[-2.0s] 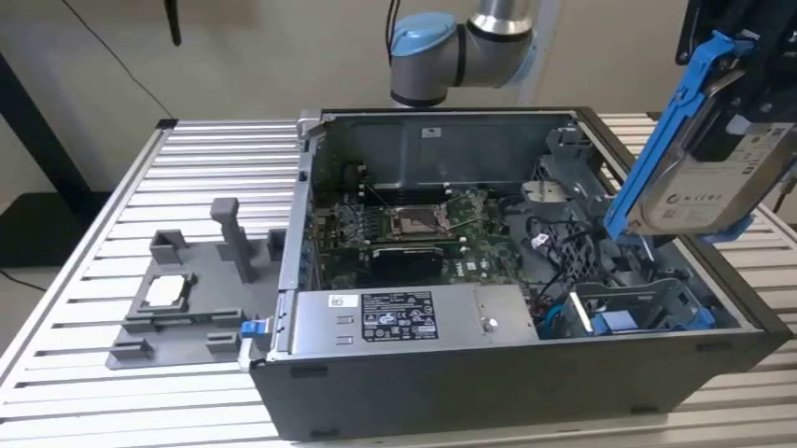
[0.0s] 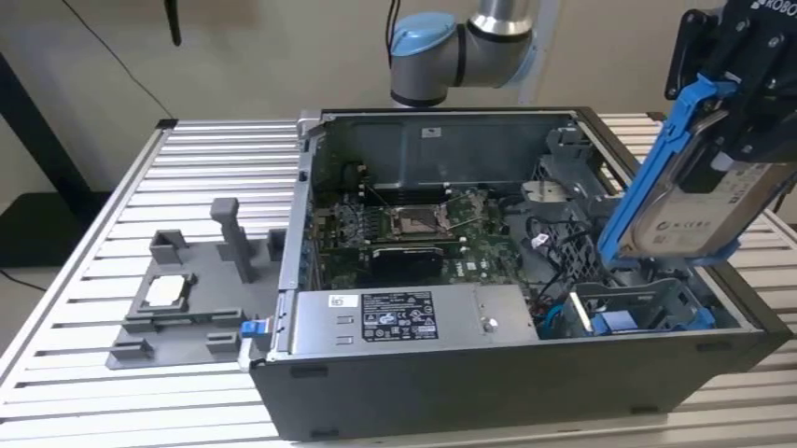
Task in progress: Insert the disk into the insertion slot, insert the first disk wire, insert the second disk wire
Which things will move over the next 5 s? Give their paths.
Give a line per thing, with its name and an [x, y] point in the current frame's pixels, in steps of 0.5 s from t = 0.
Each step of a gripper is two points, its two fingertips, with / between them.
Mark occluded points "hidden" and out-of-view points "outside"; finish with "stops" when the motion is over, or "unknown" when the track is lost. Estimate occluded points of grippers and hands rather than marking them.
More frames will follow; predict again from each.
hard disk in blue caddy: [711, 182] [708, 191] [704, 200] [701, 206] [697, 213] [694, 220] [692, 226] [689, 233] [687, 238] [685, 241] [682, 243]
gripper: [673, 171]/[691, 190] [670, 180]/[688, 199] [667, 189]/[685, 208] [664, 194]/[681, 214] [661, 200]/[679, 220] [659, 206]/[676, 226] [656, 212]/[674, 232] [654, 218]/[671, 237] [651, 223]/[668, 242] [648, 227]/[666, 246] [647, 227]/[663, 246]

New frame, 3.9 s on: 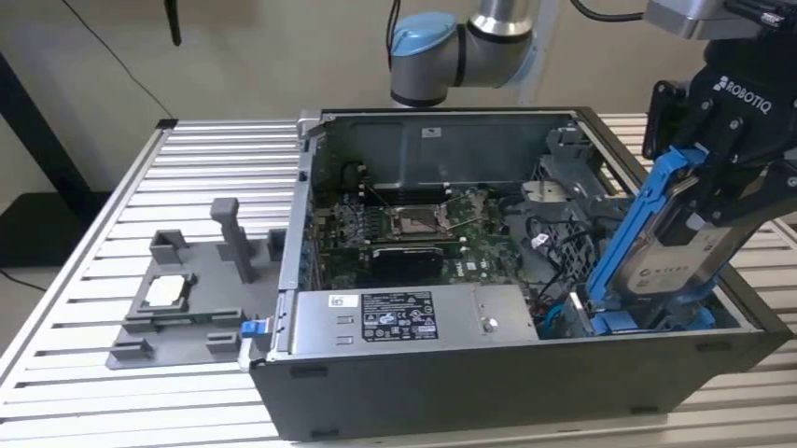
hard disk in blue caddy: [687, 238] [685, 240] [683, 242] [681, 245] [680, 246] [677, 251] [673, 256] [667, 262] [661, 267] [656, 273] [651, 279]
gripper: [652, 222]/[669, 241] [649, 226]/[666, 246] [647, 227]/[664, 246] [645, 228]/[662, 248] [645, 230]/[662, 249] [643, 234]/[659, 253] [640, 237]/[656, 257] [635, 242]/[650, 262] [630, 248]/[645, 267] [626, 251]/[640, 271] [623, 255]/[637, 275]

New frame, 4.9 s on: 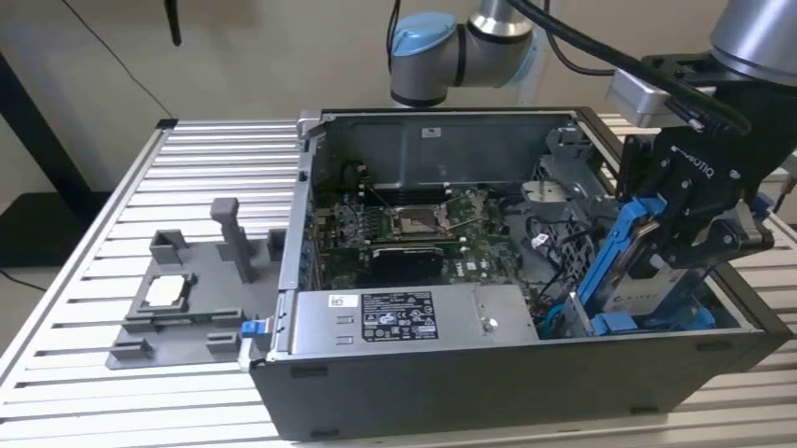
hard disk in blue caddy: [651, 277] [648, 283] [645, 289] [632, 307] [619, 324] [605, 342] stops
gripper: [623, 255]/[637, 274] [623, 255]/[637, 275] [622, 255]/[637, 275] [619, 249]/[642, 280] [620, 249]/[642, 280] [627, 246]/[650, 277] [636, 243]/[660, 274] [649, 241]/[674, 271] stops

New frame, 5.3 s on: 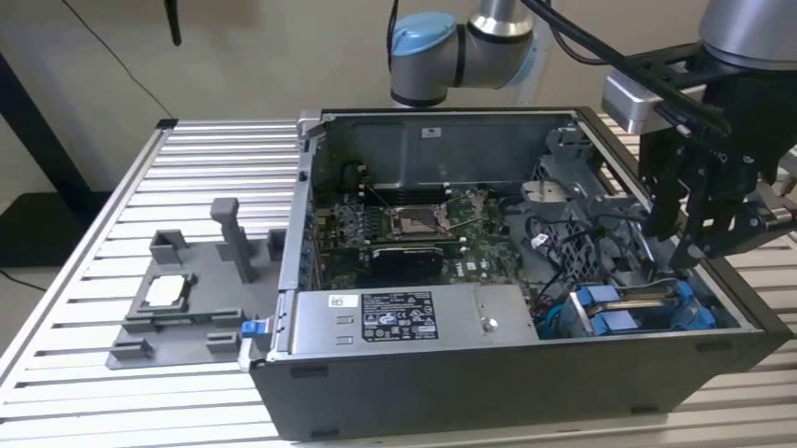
gripper: [653, 234]/[679, 265] [653, 229]/[679, 259] [651, 223]/[675, 251] [651, 225]/[676, 253] [653, 226]/[679, 254] [654, 226]/[679, 254] [657, 233]/[673, 249] [659, 237]/[669, 248] [661, 239]/[667, 246] [660, 239]/[667, 246] [654, 242]/[660, 249]

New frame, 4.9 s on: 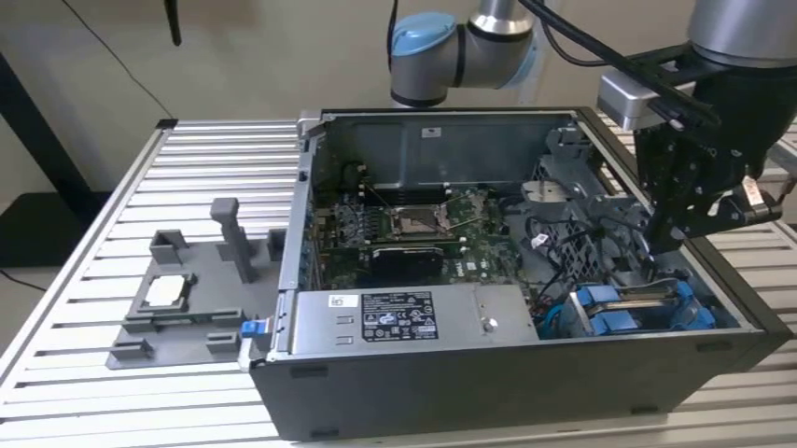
gripper: [655, 241]/[661, 248] [649, 244]/[655, 251] [651, 249]/[657, 256] [659, 253]/[665, 260] [661, 256]/[668, 263] [659, 259]/[665, 266] [655, 263]/[661, 270] [653, 266]/[658, 273] [651, 270]/[656, 277] stops

